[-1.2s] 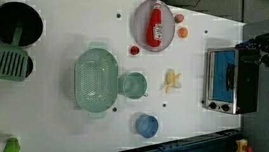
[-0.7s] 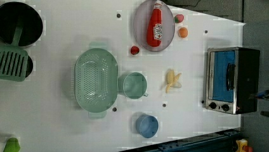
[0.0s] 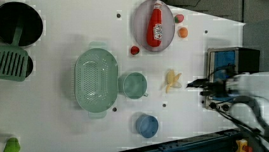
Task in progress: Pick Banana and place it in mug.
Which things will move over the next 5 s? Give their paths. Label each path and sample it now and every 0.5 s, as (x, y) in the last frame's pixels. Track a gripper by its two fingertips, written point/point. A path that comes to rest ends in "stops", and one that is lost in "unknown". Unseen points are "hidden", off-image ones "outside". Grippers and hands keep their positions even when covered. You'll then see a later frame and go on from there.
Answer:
peeled toy banana: (173, 81) (173, 81) (172, 83) (175, 82) (191, 76) (220, 73) (231, 75) (201, 81) (163, 86) (141, 87) (133, 86)
black robot gripper: (186, 87)/(200, 94) (174, 82)/(180, 85) (165, 82)/(167, 84) (168, 84)/(169, 86) (184, 79)/(185, 81) (211, 78)/(212, 81) (220, 82)/(222, 84) (190, 87)/(192, 89) (156, 89)/(158, 91) (137, 88)/(139, 90) (132, 85)/(134, 86)

